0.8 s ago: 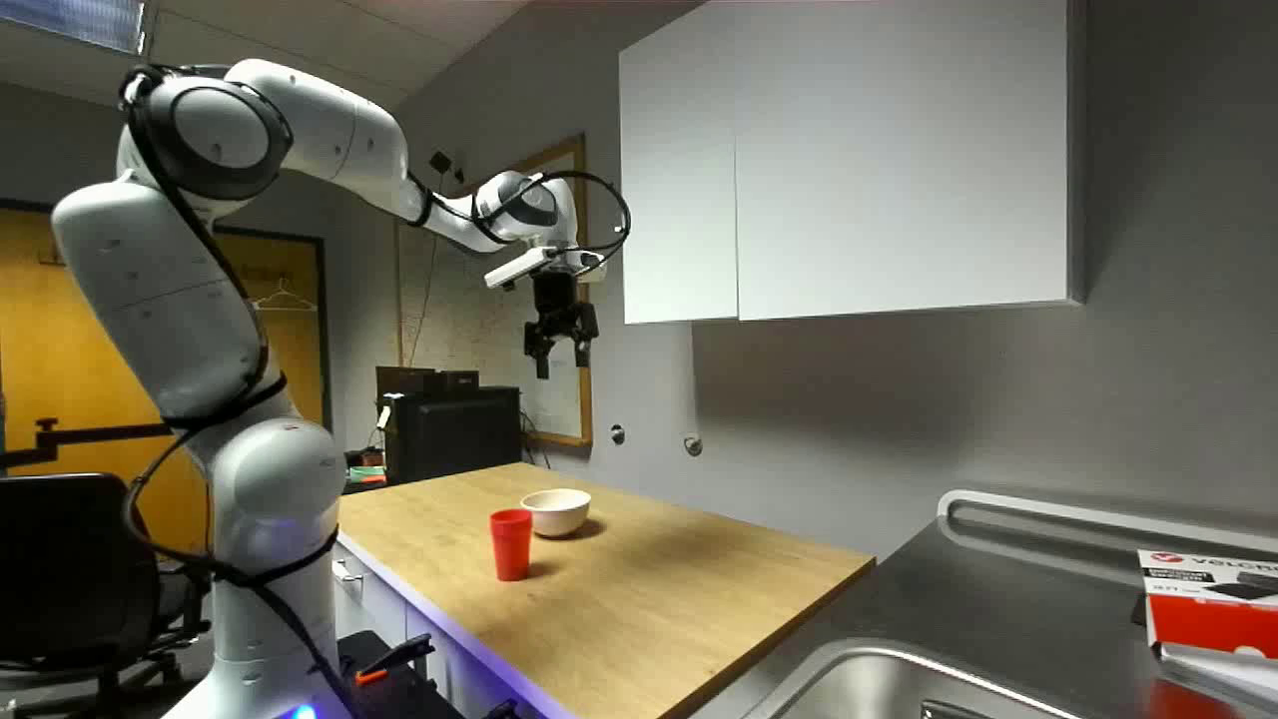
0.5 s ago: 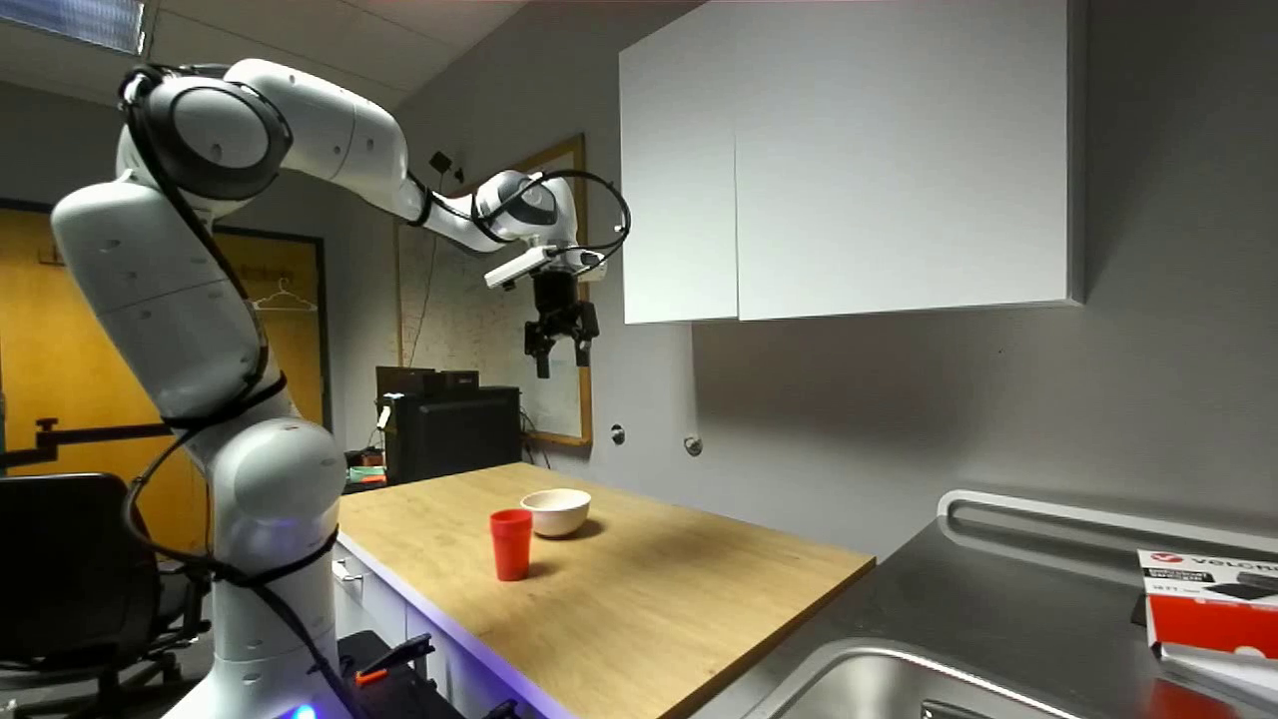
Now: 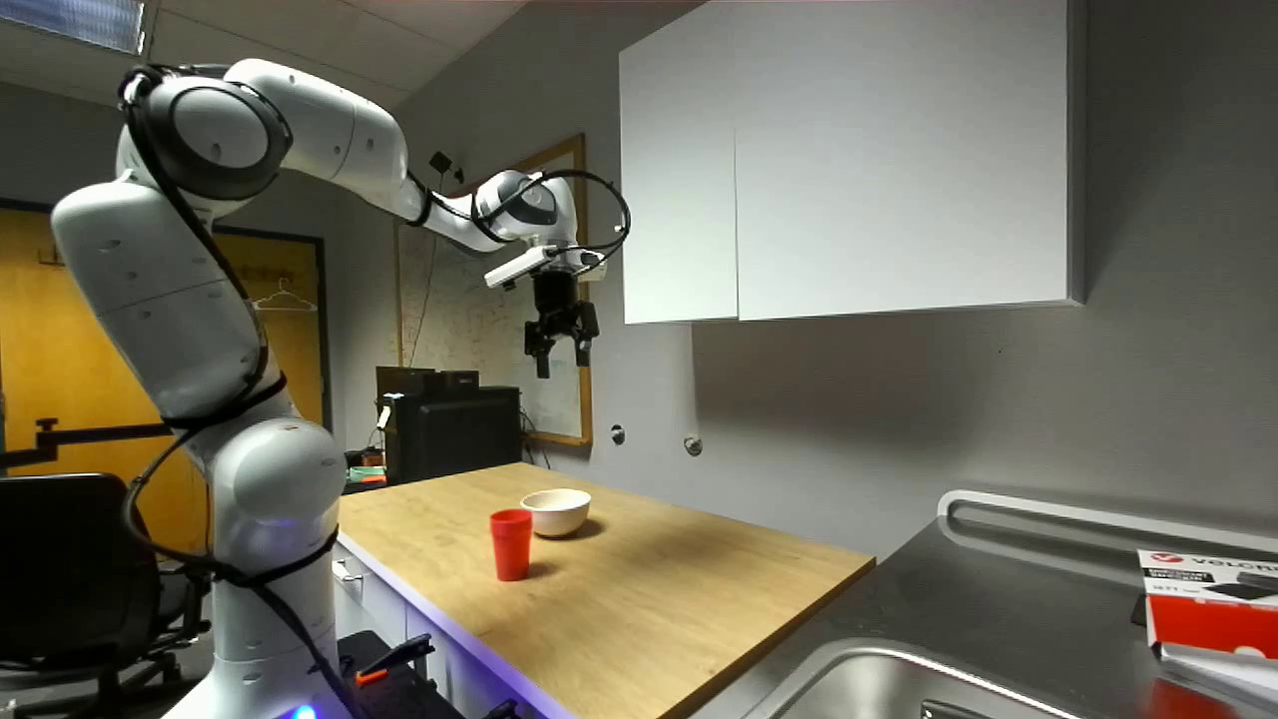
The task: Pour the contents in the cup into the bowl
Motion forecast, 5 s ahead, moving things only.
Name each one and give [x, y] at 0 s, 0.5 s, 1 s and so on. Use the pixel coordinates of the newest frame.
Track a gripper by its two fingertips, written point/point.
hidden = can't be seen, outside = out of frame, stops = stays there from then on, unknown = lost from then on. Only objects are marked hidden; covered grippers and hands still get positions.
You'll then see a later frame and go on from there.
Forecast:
red plastic cup: [511, 543] [511, 543] [511, 543] [511, 543] [511, 543] [511, 543] [516, 542] [526, 531] [540, 509] [554, 488] [554, 473]
gripper: [582, 364]/[546, 376] [582, 365]/[546, 376] [581, 381]/[547, 391] [572, 439]/[543, 440] [554, 495]/[528, 488] [541, 531]/[519, 518] [533, 541]/[524, 535] [532, 532]/[530, 530] [551, 494]/[550, 494] [565, 471]/[563, 472] [555, 458]/[554, 460]

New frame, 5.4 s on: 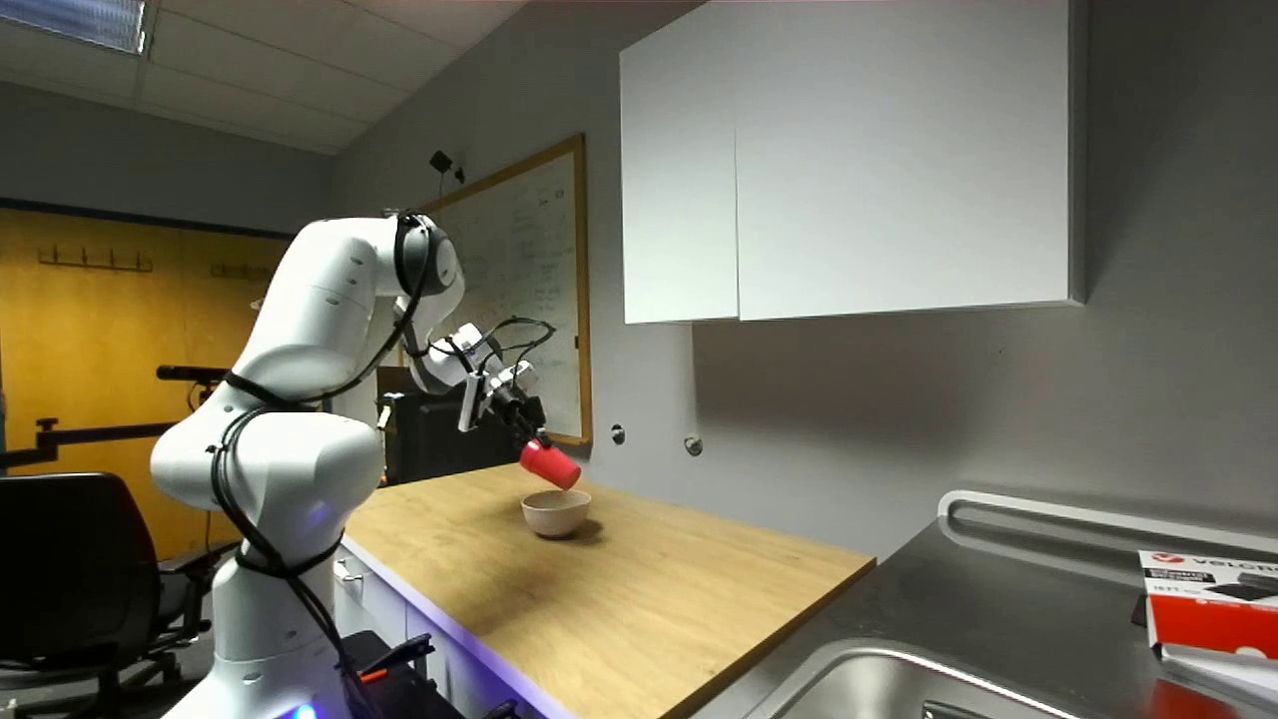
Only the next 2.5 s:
red plastic cup: [551, 463] [562, 460] [575, 452] [578, 444] [570, 442] [565, 443]
gripper: [548, 445]/[547, 447] [556, 441]/[556, 443] [571, 435]/[572, 438] [566, 427]/[568, 430] [555, 428]/[556, 431] [551, 429]/[553, 431]

